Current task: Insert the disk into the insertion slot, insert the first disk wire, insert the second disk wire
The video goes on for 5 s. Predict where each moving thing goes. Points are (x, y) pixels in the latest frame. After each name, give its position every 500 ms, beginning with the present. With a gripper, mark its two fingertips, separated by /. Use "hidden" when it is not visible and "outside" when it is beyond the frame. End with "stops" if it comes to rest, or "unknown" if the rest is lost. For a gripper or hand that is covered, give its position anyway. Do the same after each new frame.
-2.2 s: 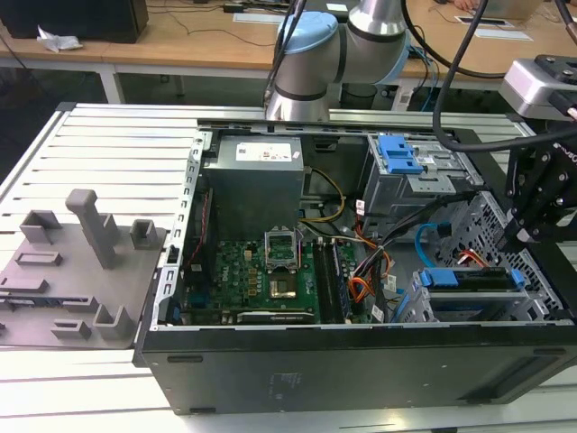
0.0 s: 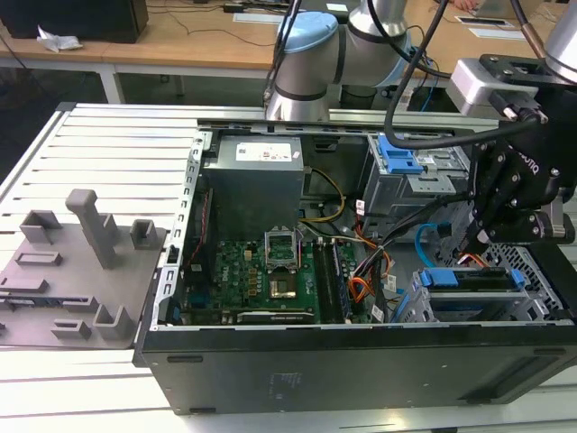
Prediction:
gripper: (466, 247)/(467, 248) (466, 247)/(467, 248) (466, 247)/(466, 248) (463, 242)/(469, 254) (460, 238)/(473, 258) (448, 218)/(460, 236) (438, 221)/(450, 239) (433, 222)/(445, 240) (433, 225)/(445, 243) (438, 232)/(440, 236) (438, 233)/(441, 237)

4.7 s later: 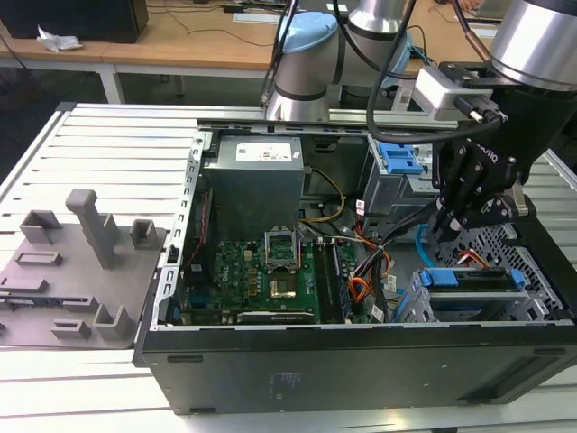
blue SATA cable: (425, 242) (425, 243) (425, 244) (428, 249) (430, 253) (431, 255) (433, 255) (434, 255) stops
gripper: (438, 232)/(440, 237) (438, 233)/(441, 237) (441, 240)/(444, 245) (445, 249)/(448, 254) (450, 260)/(454, 265) (451, 264)/(455, 269) (455, 267)/(458, 272) stops

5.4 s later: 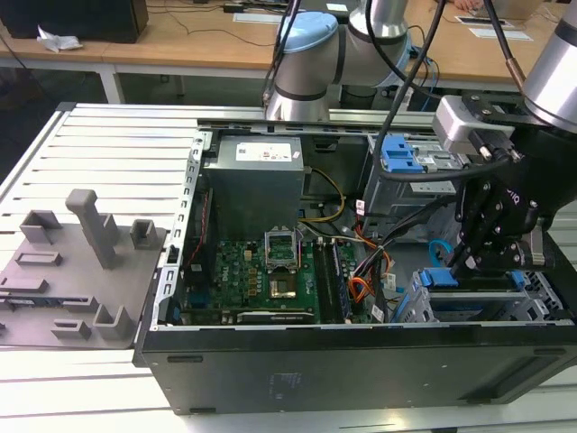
gripper: (455, 267)/(457, 272) (456, 267)/(458, 272) (463, 264)/(465, 269) (465, 265)/(467, 270) (465, 266)/(467, 271) (468, 267)/(470, 272) (468, 264)/(470, 269) (470, 263)/(472, 268) (470, 264)/(472, 269) stops

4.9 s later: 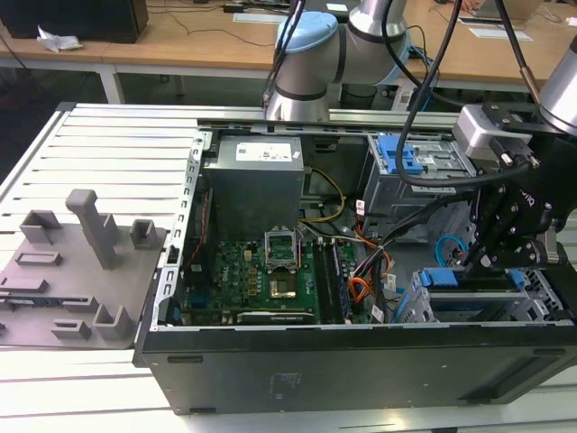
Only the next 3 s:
gripper: (468, 267)/(470, 272) (468, 267)/(470, 273) (471, 260)/(475, 270) (476, 254)/(480, 262) (482, 251)/(482, 252) (480, 249)/(480, 250) (475, 249)/(476, 250)

